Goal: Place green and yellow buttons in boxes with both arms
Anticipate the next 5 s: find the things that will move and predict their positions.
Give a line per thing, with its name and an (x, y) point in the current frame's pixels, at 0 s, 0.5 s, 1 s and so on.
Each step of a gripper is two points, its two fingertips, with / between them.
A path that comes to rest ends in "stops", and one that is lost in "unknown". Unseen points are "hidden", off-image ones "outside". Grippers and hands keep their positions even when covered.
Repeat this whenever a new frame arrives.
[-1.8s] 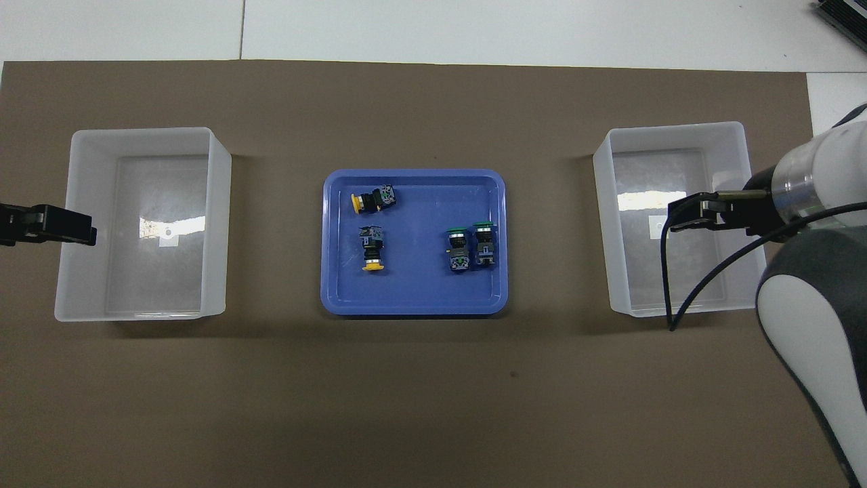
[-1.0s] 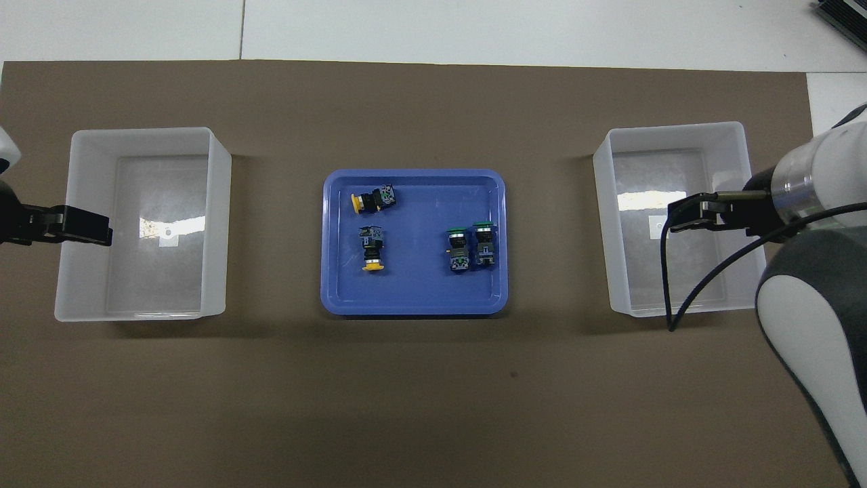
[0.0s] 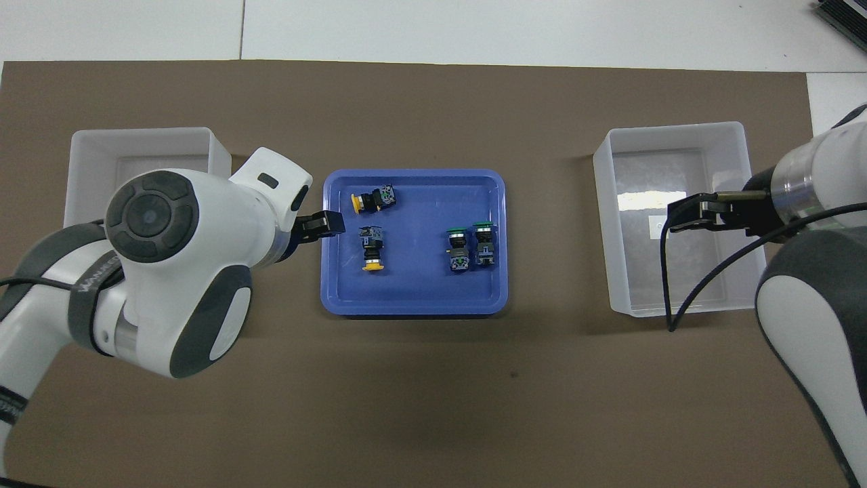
yellow push button: (371, 249) (371, 249) (371, 249) (371, 249) (371, 249) (373, 247) (372, 242) (312, 209) (220, 209) (161, 215) (173, 235)
robot's left gripper: (327, 227)/(271, 241) (355, 228)/(304, 241) (387, 239)/(340, 248) (393, 240)/(349, 248) (389, 244)/(355, 250) (381, 247)/(366, 249) (377, 239)/(361, 242) (319, 205)/(302, 211) (214, 201)/(195, 207) (168, 217)/(150, 220) (185, 239)/(164, 242)
robot's right gripper: (746, 227)/(676, 224) (747, 227)/(676, 224) (746, 227)/(676, 224) (746, 227)/(676, 224) (748, 225)/(677, 222) (707, 218)/(641, 214) (602, 224)/(545, 219) (541, 236)/(490, 233) (522, 237)/(485, 237) (504, 243)/(472, 245) (496, 244)/(480, 245)

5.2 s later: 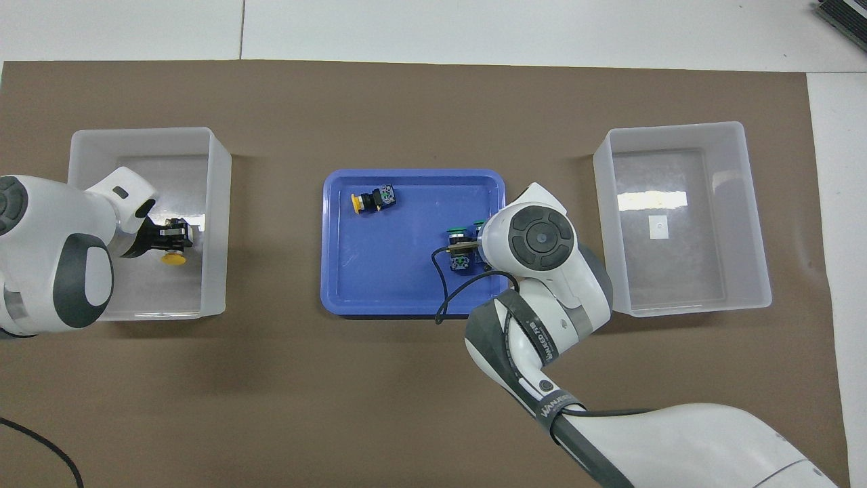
yellow push button: (175, 241) (153, 247) (153, 247) hidden hidden (153, 247) stops
green push button: (484, 244) (482, 236) (640, 178) (670, 178) (677, 183) (672, 187) hidden hidden hidden (672, 187) (672, 187)
robot's left gripper: (186, 235)/(150, 240) (164, 206)/(119, 212) (247, 195)/(207, 217) (298, 171)/(278, 210) (340, 186)/(330, 227) (360, 196)/(358, 236) (363, 187)/(365, 225) (368, 185)/(371, 223) (372, 187)/(375, 223) (373, 189)/(375, 209) (373, 191)/(373, 209)
robot's right gripper: (495, 244)/(480, 245) (517, 223)/(500, 222) (657, 180)/(638, 179) (702, 180)/(684, 180) (692, 187)/(669, 187) (713, 177)/(660, 176) (651, 191)/(596, 185) (646, 191)/(592, 184) (606, 181)/(551, 175) (528, 196)/(477, 191) (480, 229)/(431, 231)

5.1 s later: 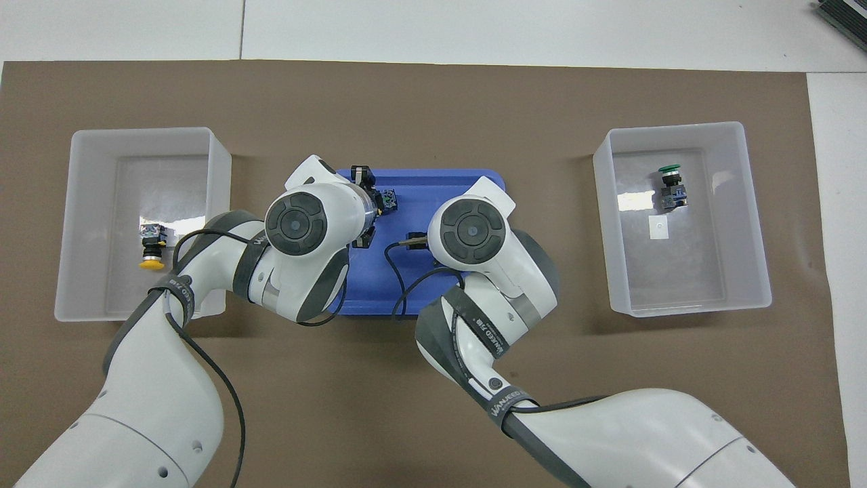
yellow push button: (374, 203) (346, 197) (265, 178) (188, 183) (135, 198) (138, 224) (157, 233) (186, 221) stops
green push button: hidden hidden hidden (620, 182) (661, 187) (671, 191) (653, 195) (644, 199) stops
robot's left gripper: (372, 192)/(372, 211) (346, 189)/(344, 208) (263, 168)/(255, 187) (189, 170)/(174, 186) (135, 186)/(116, 195) (135, 213)/(116, 218) (152, 219)/(131, 222) (156, 217)/(121, 222) (144, 210)/(103, 213) (104, 242)/(53, 243) (89, 282)/(37, 277)
robot's right gripper: (474, 239)/(427, 242) (472, 252)/(444, 256) (503, 233)/(481, 233) (628, 191)/(603, 190) (673, 194)/(648, 196) (681, 196)/(660, 203) (660, 199)/(641, 206) (666, 193)/(630, 207) (702, 191)/(649, 193) (732, 220)/(671, 215) (706, 230)/(643, 226)

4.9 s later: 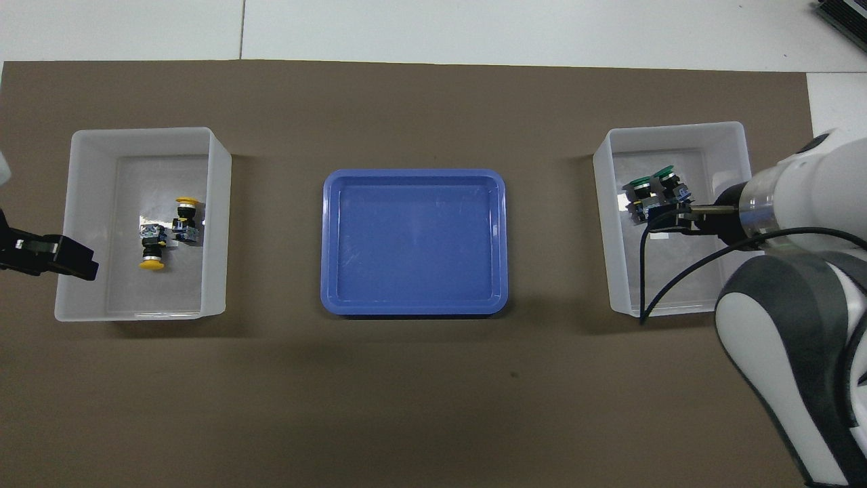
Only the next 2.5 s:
robot's left gripper: (88, 271)/(35, 267) (93, 277)/(30, 270) (72, 245)/outside (77, 219)/outside (85, 223)/(6, 215) (90, 229)/(14, 220)
robot's right gripper: (717, 230)/(654, 225) (708, 216)/(642, 213) (721, 210)/(654, 206) (746, 210)/(678, 203) (743, 212)/(675, 205) (741, 217)/(673, 211)

